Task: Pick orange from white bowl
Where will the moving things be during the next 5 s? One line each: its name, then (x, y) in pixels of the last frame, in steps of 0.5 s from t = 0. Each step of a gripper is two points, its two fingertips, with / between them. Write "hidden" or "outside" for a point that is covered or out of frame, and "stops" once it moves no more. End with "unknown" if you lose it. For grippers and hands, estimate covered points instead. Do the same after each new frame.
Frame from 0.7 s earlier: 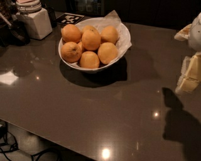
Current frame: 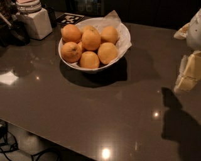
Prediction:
robot gripper: (178, 91)/(175, 36) (160, 81)/(159, 29) (152, 77)/(152, 25) (138, 71)/(139, 22) (128, 65)/(131, 18) (120, 58)/(124, 13) (108, 47)/(114, 7) (101, 45)/(109, 7) (96, 42)/(104, 6) (93, 39)/(102, 7) (92, 37)/(103, 12)

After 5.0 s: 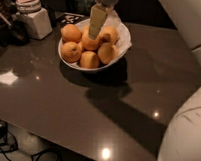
orange: (91, 40) (91, 40) (91, 40) (91, 40) (91, 40) (91, 40) (91, 40) (90, 39) (90, 35) (91, 31) (92, 31)
robot gripper: (92, 37)/(103, 12) (91, 37)/(101, 17) (91, 38)/(100, 20) (90, 40)/(99, 23) (90, 43)/(98, 27) (90, 47)/(97, 30) (90, 48)/(96, 34) (89, 48)/(94, 34) (89, 45)/(95, 31) (90, 42)/(96, 27) (91, 42)/(97, 26)

